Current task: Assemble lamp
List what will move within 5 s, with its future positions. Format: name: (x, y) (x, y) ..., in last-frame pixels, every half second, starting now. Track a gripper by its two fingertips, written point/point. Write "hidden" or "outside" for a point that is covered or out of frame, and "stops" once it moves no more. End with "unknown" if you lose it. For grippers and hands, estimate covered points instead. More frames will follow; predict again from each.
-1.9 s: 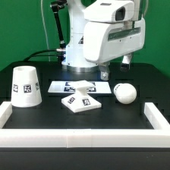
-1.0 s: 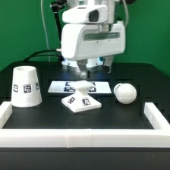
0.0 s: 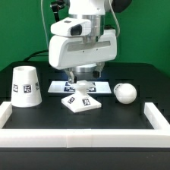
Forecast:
white lamp base: (81, 98) (81, 98) (81, 98) (80, 98) (84, 101) (91, 106) (105, 113) (110, 116) (121, 116) (133, 117) (138, 119)
gripper: (74, 82)/(94, 77) (74, 85)/(93, 80) (71, 91)/(91, 86) (72, 91)/(89, 87) (73, 91)/(88, 87) (84, 97)/(99, 93) (99, 106)/(115, 102) (104, 108)/(121, 104) (112, 106)/(134, 104) (121, 109)/(145, 107) (126, 113)/(152, 112)

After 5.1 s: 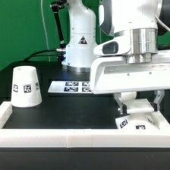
gripper: (127, 113)/(152, 112) (125, 110)/(156, 107) (119, 91)/(148, 89) (119, 88)/(146, 86) (116, 86)/(141, 84) (112, 87)/(137, 85) (115, 85)/(140, 83) (115, 85)/(139, 82) (115, 85)/(139, 83) (115, 91)/(138, 88) (113, 95)/(136, 93)

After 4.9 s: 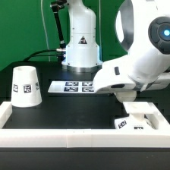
white lamp bulb: (125, 93) (124, 93) (123, 89) (120, 71) (116, 67) (116, 66) (116, 65) (120, 64) (126, 62) (135, 67) (138, 69)
gripper: (113, 94)/(136, 92) (112, 97)/(135, 95) (114, 97)/(133, 95) (108, 73)/(128, 71) (107, 69)/(128, 66) (103, 71)/(126, 68) (104, 68)/(128, 66) (105, 65)/(130, 64) (113, 61)/(139, 60) (123, 64)/(150, 63) (124, 66)/(151, 65)

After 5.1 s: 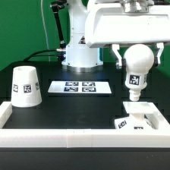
white lamp bulb: (138, 70) (141, 77) (141, 82) (139, 86) (138, 86) (138, 86) (138, 86) (138, 86) (138, 86) (138, 86) (140, 85)
gripper: (125, 68)/(152, 67) (129, 76)/(155, 74) (129, 81)/(155, 80) (127, 84)/(155, 82) (125, 84)/(156, 81) (122, 69)/(153, 68) (120, 73)/(150, 70) (122, 74)/(152, 70) (122, 78)/(152, 74) (125, 78)/(150, 74) (126, 75)/(154, 75)

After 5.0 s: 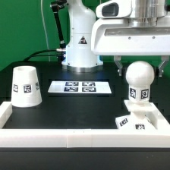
white lamp bulb: (140, 85) (139, 86) (140, 86) (140, 86) (139, 86) (139, 86) (139, 86) (138, 87) (137, 87) (138, 87) (139, 86)
gripper: (126, 75)/(154, 75) (128, 74)/(153, 78) (132, 73)/(151, 80) (130, 73)/(156, 80) (125, 77)/(159, 78) (125, 79)/(158, 77) (128, 82)/(153, 76) (132, 83)/(145, 76) (134, 83)/(142, 77) (132, 82)/(147, 77) (128, 81)/(151, 78)

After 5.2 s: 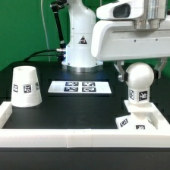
white lamp bulb: (139, 86) (139, 86) (140, 87) (141, 88) (141, 88) (142, 88) (142, 88) (141, 88) (142, 88) stops
gripper: (127, 80)/(152, 78) (124, 79)/(153, 80) (129, 77)/(154, 82) (131, 77)/(151, 84) (130, 78)/(159, 84) (127, 81)/(162, 81) (128, 84)/(160, 80) (132, 87)/(153, 81) (137, 89)/(146, 82) (140, 90)/(141, 82) (139, 89)/(141, 83)

